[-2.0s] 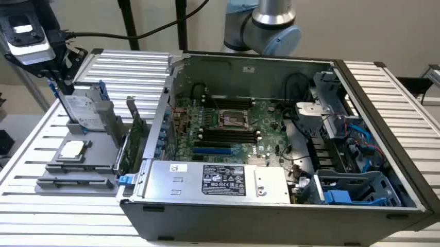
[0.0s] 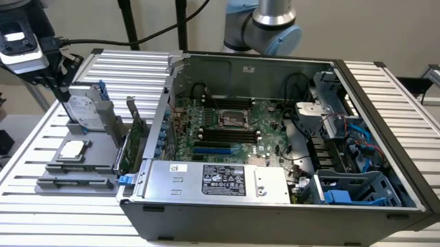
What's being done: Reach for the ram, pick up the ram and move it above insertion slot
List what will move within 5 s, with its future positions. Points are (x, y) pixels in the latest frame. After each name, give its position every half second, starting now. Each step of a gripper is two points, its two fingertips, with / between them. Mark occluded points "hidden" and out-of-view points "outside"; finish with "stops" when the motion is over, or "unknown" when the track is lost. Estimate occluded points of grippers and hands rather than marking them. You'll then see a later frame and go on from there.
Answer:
gripper: (66, 99)/(66, 99) (62, 108)/(61, 108) (57, 118)/(57, 118) (52, 127)/(52, 127) (50, 132)/(49, 132) stops

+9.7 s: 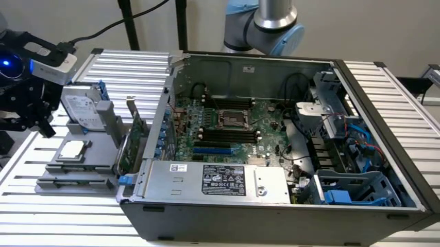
gripper: (50, 134)/(49, 134) (50, 134)/(49, 134) (50, 135)/(50, 135) (51, 136)/(50, 136) (52, 137)/(51, 137) (51, 139)/(51, 140) (50, 142)/(50, 143) (53, 140)/(47, 149) (55, 142)/(47, 154) (57, 146)/(50, 158) (59, 149)/(52, 161)

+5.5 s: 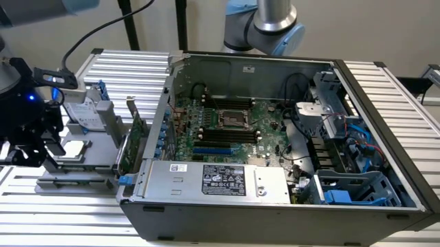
gripper: (59, 155)/(53, 167) (61, 158)/(55, 170) (64, 161)/(57, 173) (66, 164)/(60, 176) (68, 166)/(62, 178) (70, 169)/(64, 180) (72, 171)/(66, 183) (74, 173)/(68, 185) (75, 176)/(70, 187) stops

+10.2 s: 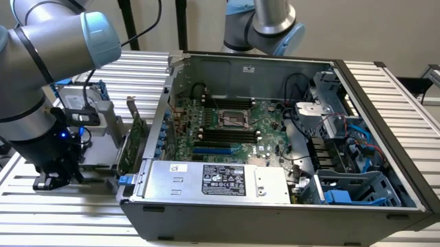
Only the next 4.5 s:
green RAM stick: (74, 181) (71, 177) (68, 172) (65, 167) (62, 160) (61, 153) (61, 145) (62, 137) (64, 127) (68, 117)
gripper: (76, 181)/(75, 182) (73, 177)/(72, 179) (69, 171)/(68, 173) (66, 165)/(65, 167) (65, 158)/(64, 160) (65, 151)/(65, 153) (66, 143)/(65, 145) (67, 135)/(66, 137) (71, 126)/(70, 128) (79, 116)/(78, 118)

